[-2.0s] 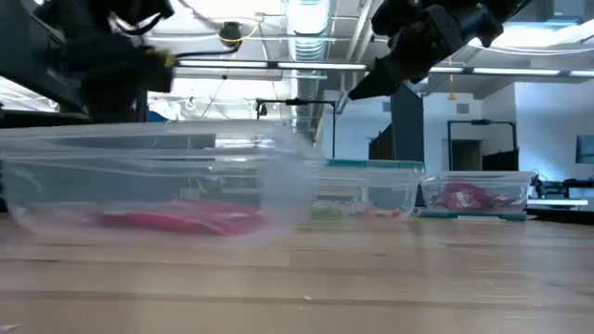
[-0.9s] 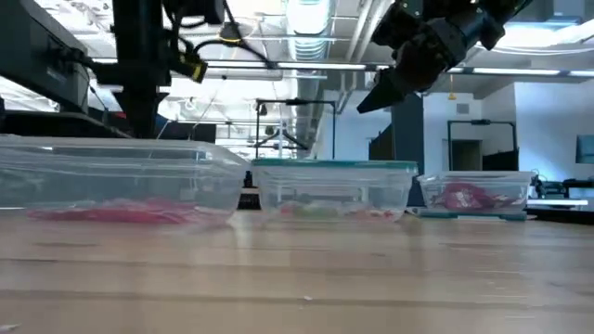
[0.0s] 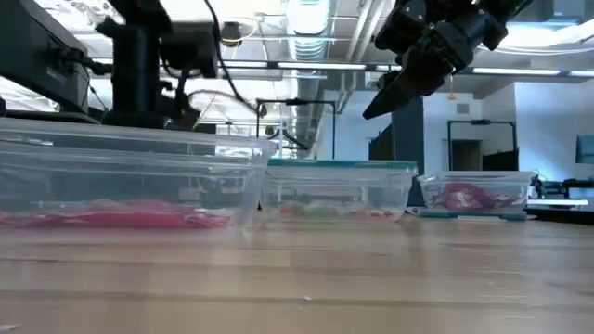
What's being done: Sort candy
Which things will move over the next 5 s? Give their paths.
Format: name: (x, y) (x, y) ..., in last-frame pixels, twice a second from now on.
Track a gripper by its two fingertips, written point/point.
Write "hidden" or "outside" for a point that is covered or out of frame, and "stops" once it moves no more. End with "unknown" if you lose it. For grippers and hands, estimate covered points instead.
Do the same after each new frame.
clear plastic container with pink candy: (116, 179) (118, 173) (125, 145) (122, 145) (111, 180) (111, 180) (111, 180) (110, 180) (178, 181) (264, 182) (349, 183)
clear lid with teal rim: (147, 208) (147, 208) (147, 208) (147, 208) (147, 195) (165, 162) (185, 147) (155, 195) (147, 208) stops
left gripper: (132, 198)/(143, 198) (120, 208)/(131, 208) (116, 209)/(127, 209) (119, 209)/(130, 209) (135, 186)/(144, 186) (172, 127)/(177, 125) (188, 83)/(193, 81) (187, 66)/(192, 64) (190, 106)/(196, 104) (194, 159)/(201, 156) (199, 211)/(207, 209)
right gripper: (362, 115)/(367, 120) (362, 118)/(367, 122) (362, 121)/(367, 124) (370, 140)/(375, 145) (368, 136)/(372, 141) (352, 115)/(357, 120) (338, 90)/(343, 95) (322, 99)/(329, 105) (331, 92)/(337, 98) (345, 79)/(350, 86) (359, 67)/(364, 73)

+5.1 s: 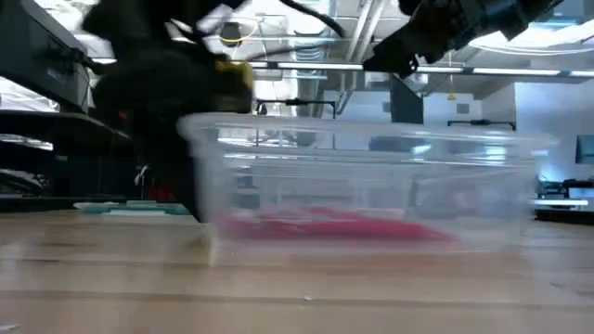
clear plastic container with pink candy: (367, 184) (408, 186) stops
clear lid with teal rim: (147, 208) (147, 208) (147, 208) (147, 208) (153, 208) (161, 205) (170, 188) (198, 138) (249, 62) (283, 32) (312, 13)
left gripper: (200, 222)/(208, 219) (159, 118)/(164, 116) (85, 198)/(98, 196) (84, 199)/(98, 197) (88, 213)/(96, 205) (105, 209)/(111, 204) (124, 177)/(131, 173) (153, 109)/(159, 107) outside outside outside
right gripper: (362, 64)/(367, 71) (367, 89)/(371, 94) (367, 123)/(372, 128) (362, 125)/(368, 130) (362, 125)/(368, 130) (363, 125)/(368, 130) (361, 124)/(367, 129) (357, 103)/(362, 107) (364, 83)/(369, 88) (367, 56)/(368, 65) (369, 26)/(365, 40)

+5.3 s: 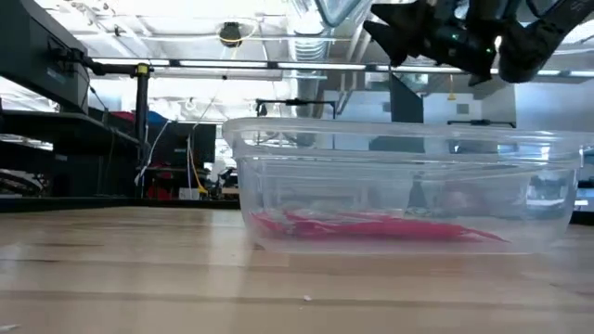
clear plastic container with pink candy: (408, 186) (408, 186) (408, 186) (408, 186) (409, 187) (410, 187) (412, 187) (413, 187) (419, 187) (434, 187) (449, 187)
clear lid with teal rim: (329, 2) (339, 0) (334, 5) (352, 4) (370, 11) (390, 53) (409, 95) (405, 102) (407, 105) (427, 115) (447, 124)
left gripper: outside outside outside outside (182, 31)/(193, 29) (191, 31)/(202, 27) (200, 31)/(212, 26) (201, 30)/(213, 25) (220, 33)/(232, 27) (265, 44)/(279, 35) (310, 54)/(326, 43)
right gripper: (370, 7)/(363, 25) (368, 0)/(369, 0) (380, 3)/(382, 7) (408, 4)/(412, 10) (434, 14)/(439, 20) (448, 55)/(452, 63) (461, 97)/(466, 105) (466, 113)/(471, 122) (470, 121)/(475, 130) (477, 125)/(482, 134) (484, 128)/(489, 138)

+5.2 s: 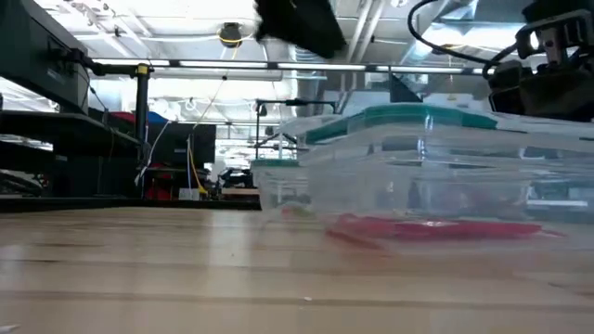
clear lid with teal rim: (455, 128) (456, 129) (459, 129) (460, 129) (456, 129) (455, 128) (450, 128) (453, 129) (466, 132) stops
left gripper: (329, 58)/(345, 46) (347, 104)/(366, 94) (358, 131)/(379, 122) (361, 130)/(382, 121) (350, 131)/(370, 121) (316, 139)/(334, 128) (291, 148)/(308, 136) (290, 166)/(308, 153) (306, 165)/(324, 154) (298, 126)/(315, 116) (342, 119)/(360, 108)
right gripper: (487, 130)/(492, 139) (487, 130)/(492, 140) (495, 125)/(500, 140) (492, 114)/(500, 127) (458, 110)/(468, 114) (424, 119)/(435, 124) (400, 125)/(411, 130) (386, 126)/(397, 131) (348, 130)/(359, 135) (363, 129)/(372, 134) (440, 109)/(448, 116)

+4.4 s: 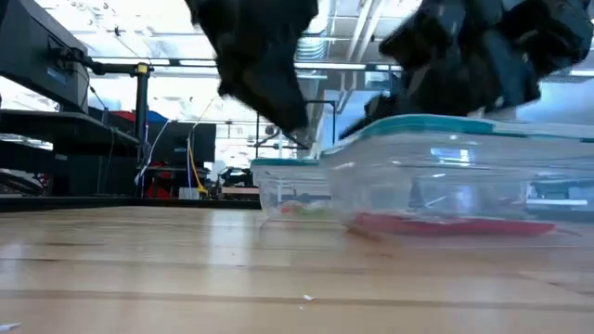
clear plastic container with pink candy: (466, 186) (467, 186) (408, 184) (177, 177) (180, 179) (188, 181) (200, 182) (179, 160) (177, 165) (174, 169) (172, 174)
clear lid with teal rim: (469, 135) (469, 135) (409, 129) (172, 112) (175, 117) (184, 121) (198, 124) (181, 97) (178, 103) (175, 108) (172, 113)
left gripper: (291, 134)/(307, 124) (332, 111)/(348, 101) (354, 132)/(373, 121) (280, 92)/(293, 82) (294, 114)/(310, 106) (300, 122)/(318, 115) (303, 122)/(320, 116) (293, 115)/(312, 109) (237, 113)/(255, 106) (181, 110)/(198, 103) (125, 108)/(141, 100)
right gripper: (338, 136)/(347, 141) (440, 108)/(448, 115) (440, 111)/(448, 116) (434, 103)/(441, 109) (383, 139)/(391, 146) (367, 149)/(378, 158) (373, 140)/(388, 153) (336, 186)/(346, 189) (315, 156)/(325, 161) (293, 125)/(304, 132) (272, 95)/(283, 103)

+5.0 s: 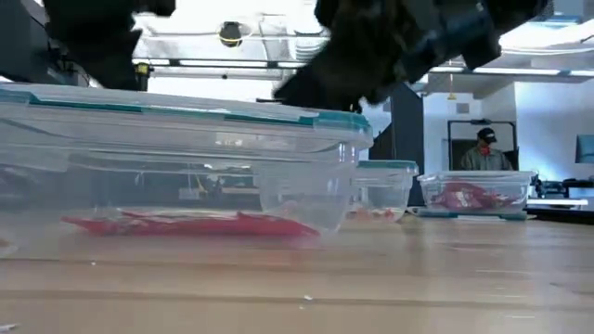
clear plastic container with pink candy: (172, 174) (278, 176) (355, 181) (366, 166) (403, 169) (445, 181) (441, 179) stops
clear lid with teal rim: (172, 113) (288, 104) (356, 105) (364, 100) (402, 107) (447, 118) (445, 116) stops
left gripper: (125, 108)/(141, 100) (176, 125)/(195, 116) (180, 113)/(195, 102) (201, 152)/(213, 142) (221, 168)/(234, 157) (241, 172)/(255, 159) (260, 191)/(274, 177) (270, 207)/(285, 193) (267, 204)/(282, 192) (265, 179)/(279, 167) (279, 182)/(293, 168)
right gripper: (272, 95)/(283, 103) (357, 96)/(371, 100) (292, 91)/(306, 97) (277, 95)/(290, 102) (266, 103)/(276, 111) (268, 112)/(277, 121) (312, 114)/(323, 122) (339, 115)/(351, 122) stops

